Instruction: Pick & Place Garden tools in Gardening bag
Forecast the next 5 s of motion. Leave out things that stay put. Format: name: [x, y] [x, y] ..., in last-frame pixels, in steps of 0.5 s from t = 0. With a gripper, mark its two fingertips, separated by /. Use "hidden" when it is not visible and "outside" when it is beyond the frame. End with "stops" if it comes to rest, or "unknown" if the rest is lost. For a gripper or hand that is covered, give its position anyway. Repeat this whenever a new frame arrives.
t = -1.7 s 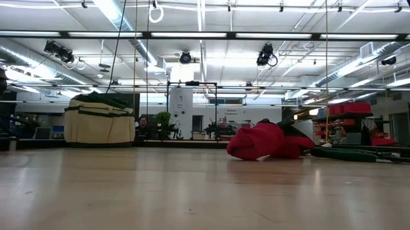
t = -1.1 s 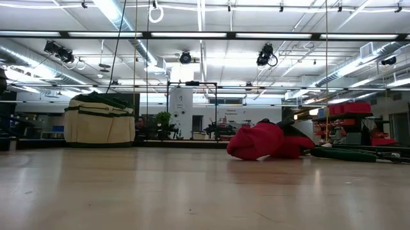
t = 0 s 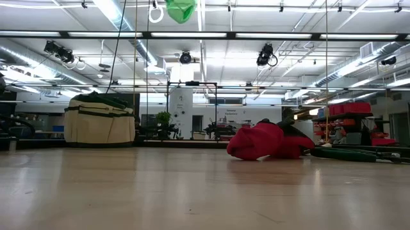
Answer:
green spray bottle: [177, 4] [165, 19] [155, 32] [143, 42] [125, 57] [114, 74] [115, 90] [115, 100] [115, 105] stops
robot's left gripper: outside [146, 5]/[147, 4] [141, 11]/[142, 10] [135, 23]/[137, 23] [115, 36]/[117, 36] [115, 54]/[117, 54] [116, 68]/[118, 68] [118, 79]/[120, 79] [117, 84]/[120, 84] stops

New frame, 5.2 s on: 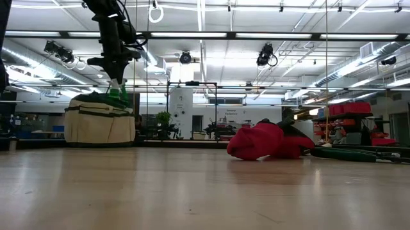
robot's left gripper: [115, 84]/[119, 84] [117, 84]/[120, 84] [117, 84]/[122, 83] [125, 79]/[129, 78] [136, 54]/[140, 52] [146, 24]/[149, 21] [160, 3]/outside [174, 5]/[175, 2] [170, 10]/[171, 7] outside outside
robot's right gripper: outside outside outside outside outside outside outside outside outside [276, 3]/[276, 3] [284, 38]/[284, 38]

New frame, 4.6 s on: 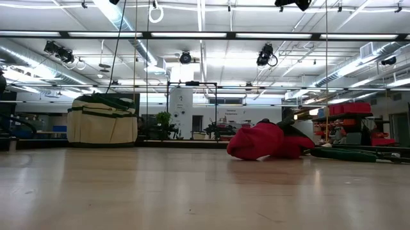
robot's right gripper: [277, 5]/[277, 5] [287, 45]/[287, 45] [295, 67]/[295, 67] [306, 88]/[306, 88] [304, 90]/[308, 91] [322, 97]/[328, 99] [323, 99]/[333, 101] [317, 107]/[340, 109] [320, 114]/[344, 115] [316, 115]/[340, 117] [316, 125]/[341, 125]

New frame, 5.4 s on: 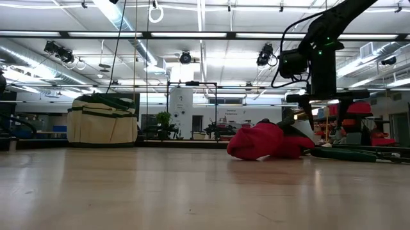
small wooden-handled trowel: [324, 147] [324, 147] [324, 147] [324, 147] [324, 147] [325, 147] [322, 144] [317, 140] [306, 132] [287, 117] [274, 101]
robot's right gripper: [314, 130]/[338, 130] [315, 147]/[340, 149] [314, 149]/[338, 152] [318, 150]/[333, 152] [322, 150]/[329, 151] [322, 150]/[329, 151] [322, 150]/[328, 151] [313, 139]/[317, 140] [305, 130]/[309, 131] [282, 107]/[285, 110] [272, 92]/[274, 94]

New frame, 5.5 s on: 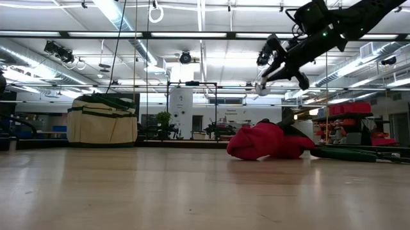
small wooden-handled trowel: [262, 86] [255, 70] [248, 55] [245, 40] [244, 14] [242, 5] [240, 2] hidden hidden hidden hidden
robot's right gripper: [262, 76]/[264, 78] [252, 55]/[254, 58] [248, 43]/[249, 46] [244, 27]/[245, 30] outside outside outside outside stops

